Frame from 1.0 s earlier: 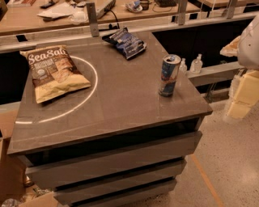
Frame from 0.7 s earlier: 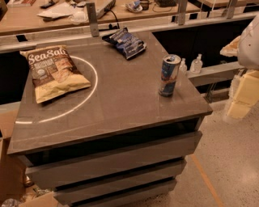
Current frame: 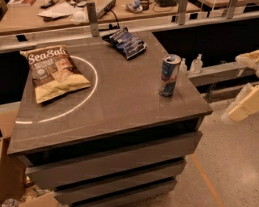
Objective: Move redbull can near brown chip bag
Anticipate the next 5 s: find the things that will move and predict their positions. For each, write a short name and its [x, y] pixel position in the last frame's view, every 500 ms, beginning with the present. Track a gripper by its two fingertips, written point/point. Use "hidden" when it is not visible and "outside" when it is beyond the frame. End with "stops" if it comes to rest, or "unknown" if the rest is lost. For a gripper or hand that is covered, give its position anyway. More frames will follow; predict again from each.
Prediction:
Red Bull can: [169, 75] [169, 75] [169, 75] [169, 75] [169, 75] [169, 75] [169, 75] [169, 75] [169, 75] [162, 74] [151, 69]
robot gripper: [224, 120]/[237, 59] [221, 118]/[240, 62] [216, 115]/[238, 64] [210, 113]/[233, 66] [200, 110]/[223, 65] [189, 105]/[211, 64] [177, 102]/[195, 64] [166, 100]/[180, 65] [155, 94]/[170, 66] [149, 84]/[155, 67] [139, 76]/[144, 64]

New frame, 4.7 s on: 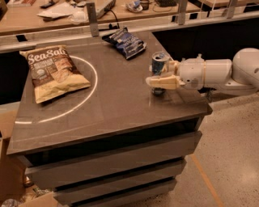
Red Bull can: [159, 74] [147, 67] [135, 61] [123, 56] [111, 55] [102, 57] [96, 59] [93, 63] [92, 64] stops
robot gripper: [147, 81]/[151, 68] [136, 73]/[141, 61] [124, 66]/[131, 55] [112, 60]/[119, 50] [101, 60]/[108, 51] [91, 61]/[99, 52] [85, 64]/[92, 54] [82, 66]/[90, 57] [80, 68]/[89, 58] [79, 76]/[91, 56] [86, 83]/[102, 52]

